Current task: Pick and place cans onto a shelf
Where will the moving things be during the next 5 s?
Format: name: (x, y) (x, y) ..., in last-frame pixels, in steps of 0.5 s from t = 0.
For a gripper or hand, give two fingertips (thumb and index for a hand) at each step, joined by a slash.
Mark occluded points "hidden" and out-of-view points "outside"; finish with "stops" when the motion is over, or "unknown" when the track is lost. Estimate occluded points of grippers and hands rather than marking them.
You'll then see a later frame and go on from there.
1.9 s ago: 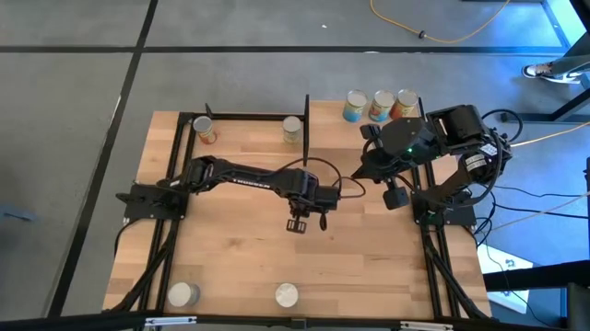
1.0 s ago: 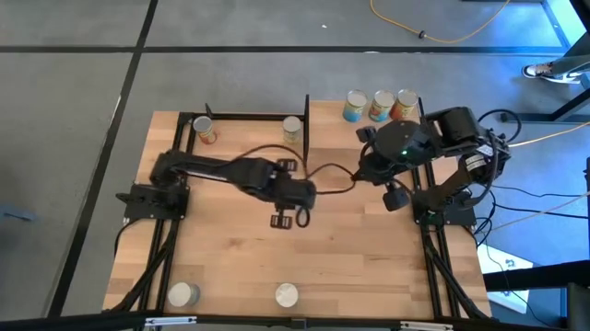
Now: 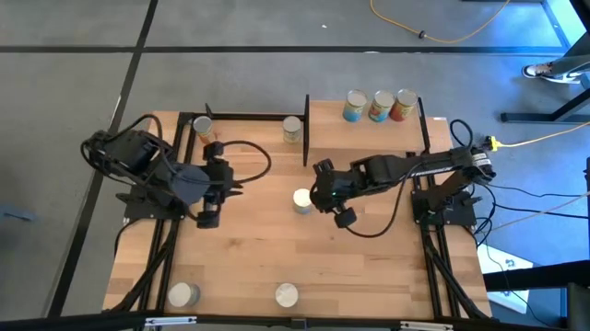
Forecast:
human hand on the right: outside outside outside outside outside outside outside outside (365, 13)/(370, 19) (293, 36)/(296, 43) (227, 40)/(231, 46)
robot's right gripper: (318, 199)/(317, 197) (313, 207)/(312, 205) (312, 204)/(311, 202) (312, 205)/(311, 202) (309, 201)/(308, 199) (308, 201)/(307, 199) (306, 203)/(305, 201) (306, 200)/(305, 198) stops

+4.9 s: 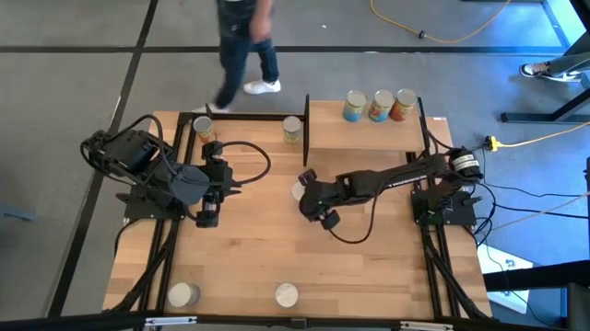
blue and yellow can: (301, 193) (304, 186) (318, 157) (328, 128) (327, 106) (328, 105) (327, 106) (326, 107) hidden hidden hidden
human hand on the right: (251, 35)/(254, 41) (133, 60)/(137, 65) (121, 46)/(128, 51) (103, 37)/(111, 42) (63, 44)/(71, 49) (48, 46)/(58, 51) (51, 47)/(60, 51) (53, 46)/(61, 51) outside outside outside
human hand on the left: outside outside outside (54, 12)/(54, 21) (51, 5)/(50, 9) outside outside outside outside outside outside
robot's left gripper: (241, 188)/(241, 192) (241, 188)/(241, 192) (241, 188)/(241, 192) (241, 188)/(241, 192) (241, 188)/(241, 192) (241, 160)/(242, 164) (239, 141)/(240, 145) stops
robot's right gripper: (303, 202)/(303, 202) (306, 194)/(306, 194) (316, 168)/(316, 168) (324, 130)/(324, 130) (325, 97)/(325, 97) (322, 99)/(322, 99) (319, 101)/(319, 101) (318, 102)/(318, 102) (317, 98)/(317, 98) (320, 101)/(320, 101) (319, 103)/(320, 103)

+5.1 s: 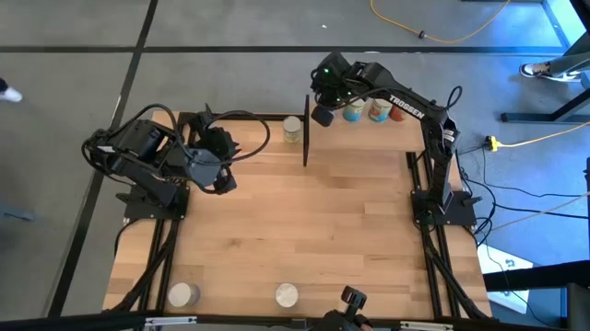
robot's left gripper: (239, 145)/(241, 149) (239, 145)/(241, 149) (239, 145)/(241, 149) (239, 145)/(241, 149) (239, 145)/(241, 149) (239, 145)/(241, 149) (239, 140)/(241, 144) (225, 110)/(228, 112) (203, 120)/(206, 122) (209, 126)/(211, 127) (210, 126)/(213, 127)
robot's right gripper: (319, 103)/(320, 102) (320, 104)/(320, 103) (321, 105)/(321, 104) (320, 106)/(321, 105) (320, 107)/(321, 105) (321, 102)/(322, 100) (329, 120)/(329, 117) (335, 158)/(334, 155) (353, 175)/(351, 172) (360, 179)/(358, 176) (360, 179)/(358, 176)

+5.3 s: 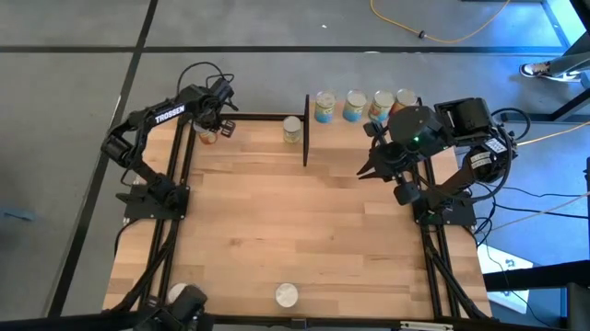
red and yellow can: (205, 130) (203, 130) (206, 138) (249, 154) (297, 178) (324, 204) hidden hidden hidden (319, 209) (319, 209)
robot's left gripper: (210, 128)/(213, 129) (208, 130)/(209, 130) (212, 139)/(212, 139) (243, 157)/(243, 157) (294, 185)/(294, 185) (318, 209)/(318, 209) (317, 215)/(317, 215) (317, 214)/(316, 216) (317, 207)/(316, 209) (307, 189)/(306, 191) (268, 162)/(268, 165)
robot's right gripper: (360, 179)/(358, 176) (360, 179)/(358, 176) (360, 179)/(358, 176) (360, 179)/(358, 176) (359, 179)/(358, 176) (367, 176)/(365, 173) (372, 174)/(371, 171) (372, 174)/(371, 171) (373, 174)/(371, 171) (369, 180)/(367, 177) (352, 199)/(351, 196)

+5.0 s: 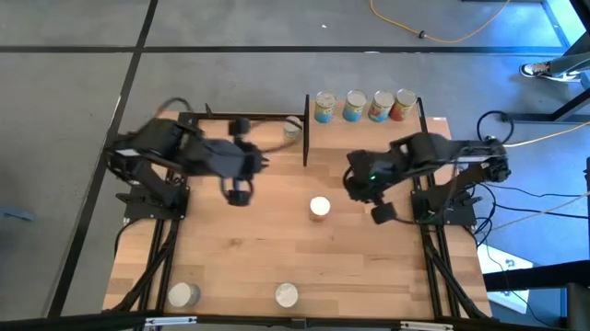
red and yellow can: (319, 209) (319, 209) (319, 209) (319, 209) (319, 209) (319, 209) (321, 205) (324, 200) (333, 188) (347, 169) (365, 147)
robot's left gripper: (268, 162)/(268, 165) (250, 156)/(250, 159) stops
robot's right gripper: (352, 199)/(351, 196) (337, 200)/(337, 198) (330, 200)/(330, 199) (324, 194)/(324, 190) (323, 199)/(323, 195) (321, 197)/(322, 193) (321, 195)/(321, 195) (324, 192)/(324, 192) (334, 179)/(334, 179) (350, 161)/(350, 161) (378, 135)/(378, 135)

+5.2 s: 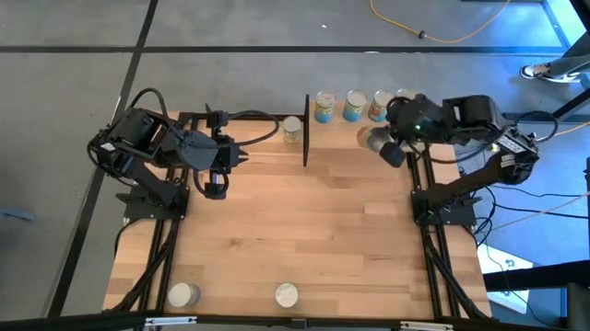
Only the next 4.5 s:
robot's right gripper: (384, 130)/(384, 130) (388, 126)/(388, 126) (385, 125)/(385, 125) (387, 124)/(388, 123) (385, 118)/(386, 117) (367, 142)/(367, 142) (360, 144)/(360, 144) (366, 137)/(366, 136) (376, 133)/(376, 133) (368, 130)/(368, 130)

